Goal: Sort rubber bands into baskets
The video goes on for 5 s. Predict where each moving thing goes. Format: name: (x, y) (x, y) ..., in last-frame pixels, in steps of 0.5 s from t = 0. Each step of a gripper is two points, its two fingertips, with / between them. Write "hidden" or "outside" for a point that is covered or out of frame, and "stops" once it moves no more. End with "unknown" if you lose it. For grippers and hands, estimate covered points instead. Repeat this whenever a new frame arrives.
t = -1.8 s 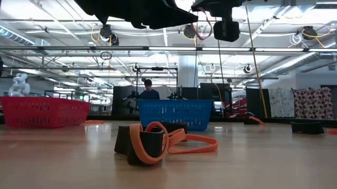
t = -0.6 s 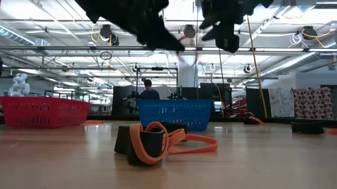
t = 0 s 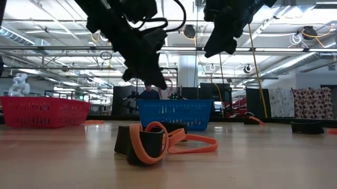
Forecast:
orange rubber band: (164, 89) (167, 106) (168, 114) (170, 122) stops
orange rubber band: hidden hidden hidden hidden hidden hidden hidden (193, 81) (177, 96) (176, 97) (174, 98)
robot's left gripper: (165, 87)/(165, 87) (170, 97)/(170, 97) (172, 95)/(175, 93) (173, 87)/(178, 85) (164, 115)/(170, 113) (167, 126)/(173, 125) (180, 113)/(180, 113) (198, 72)/(198, 72) (178, 95)/(178, 95) stops
robot's right gripper: (206, 51)/(206, 57) (211, 55)/(211, 60) (223, 62)/(223, 67) (225, 60)/(227, 65) (226, 58)/(229, 64) (227, 57)/(230, 63) (231, 55)/(233, 62) (236, 47)/(234, 54) (251, 31)/(246, 42) outside/(334, 36) outside

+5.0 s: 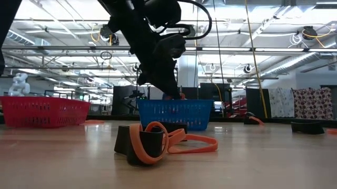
orange rubber band: (174, 98) (177, 107) (180, 116) (181, 121) stops
orange rubber band: hidden hidden hidden hidden hidden hidden (274, 46) (242, 35) (232, 31) (221, 37) (189, 84)
robot's left gripper: (177, 98)/(177, 98) (176, 99)/(179, 97) (177, 88)/(182, 80) (180, 43)/(184, 34) (181, 45)/(185, 36) (229, 37)/(230, 20) (250, 30)/(250, 10) (250, 28)/(248, 8) (250, 15)/(249, 3) (249, 14)/(249, 13) (200, 89)/(200, 89)
robot's right gripper: outside outside outside outside outside outside (281, 22)/(281, 23) (251, 17)/(251, 17) (251, 19)/(251, 19) (251, 26)/(252, 32) (264, 34)/(266, 49)

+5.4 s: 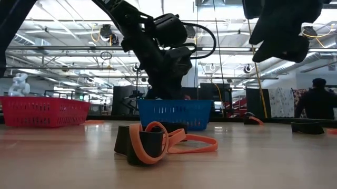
orange rubber band: (184, 106) (191, 121) stops
orange rubber band: (190, 142) (190, 142) (190, 142) (190, 142) (190, 142) (206, 113) (222, 85) (229, 65) (200, 75) (177, 92) (178, 97)
robot's left gripper: (183, 110)/(184, 109) (189, 100)/(193, 97) (184, 95)/(188, 90) (206, 64)/(205, 54) (225, 96)/(225, 88) (208, 141)/(205, 146) (205, 149)/(205, 149) (247, 36)/(247, 35) (202, 54)/(202, 54) (184, 87)/(184, 87) (184, 94)/(184, 94)
robot's right gripper: (252, 46)/(254, 61) (242, 46)/(245, 62) (242, 45)/(245, 62) (278, 23)/(285, 48) outside outside outside outside (330, 10)/(332, 42) (261, 20)/(270, 43) (237, 51)/(248, 67)

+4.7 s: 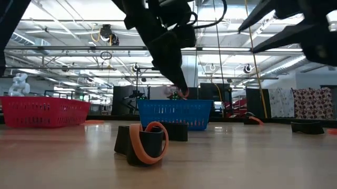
orange rubber band: (176, 93) (179, 100) (181, 108) (183, 116) (183, 119) stops
orange rubber band: (92, 122) (92, 122) (92, 122) (92, 122) (92, 122) (92, 122) (92, 122) (92, 122) (94, 122) (152, 98) (171, 96)
robot's left gripper: (185, 90)/(185, 89) (185, 94)/(185, 94) (183, 96)/(188, 93) (212, 57)/(220, 47) (166, 57)/(174, 52) (100, 85)/(105, 86) (91, 108)/(95, 108) (90, 121)/(93, 121) (96, 122)/(96, 122) (152, 96)/(152, 96) (179, 78)/(179, 78)
robot's right gripper: (242, 33)/(252, 52) (233, 52)/(240, 63) (260, 47)/(258, 51) (275, 52)/(269, 55) (292, 62)/(286, 64) (272, 46)/(272, 54) (258, 57)/(262, 66) (249, 71)/(255, 80) (253, 70)/(257, 80) (260, 74)/(259, 81) (275, 85)/(268, 88)

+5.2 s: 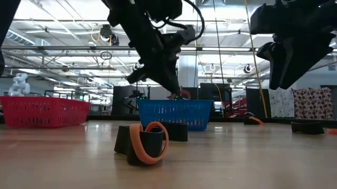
orange rubber band: (179, 96) (179, 97) (179, 118) stops
robot's left gripper: (178, 93)/(178, 93) (175, 94)/(181, 91) (185, 71)/(189, 65) (176, 25)/(172, 11) (207, 74)/(206, 61) (178, 110)/(171, 98) (133, 124)/(116, 114) (160, 114)/(143, 105) (159, 115)/(142, 107) (155, 125)/(138, 120) (149, 117)/(148, 117)
robot's right gripper: (281, 89)/(272, 90) (287, 92)/(277, 92) (303, 96)/(294, 95) (301, 92)/(291, 93) (299, 91)/(288, 92) (300, 92)/(289, 92) (291, 90)/(281, 90) (282, 89)/(274, 89) stops

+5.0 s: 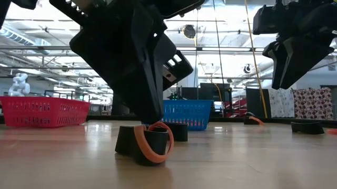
robot's left gripper: (149, 117)/(148, 117) (164, 122)/(159, 119) (148, 131)/(140, 120) (136, 132)/(128, 120) (166, 121)/(156, 111) (188, 113)/(180, 106) (177, 125)/(167, 119) (171, 123)/(171, 122) (175, 98)/(175, 98) (178, 108)/(169, 99) (184, 117)/(173, 105)
robot's right gripper: (282, 89)/(274, 89) (281, 89)/(274, 89) (281, 89)/(274, 89) (277, 88)/(271, 88) (272, 87)/(267, 88) (274, 88)/(269, 88) (271, 87)/(266, 87) (271, 87)/(266, 87) (271, 87)/(266, 87) (269, 86)/(264, 87) (266, 85)/(262, 86)

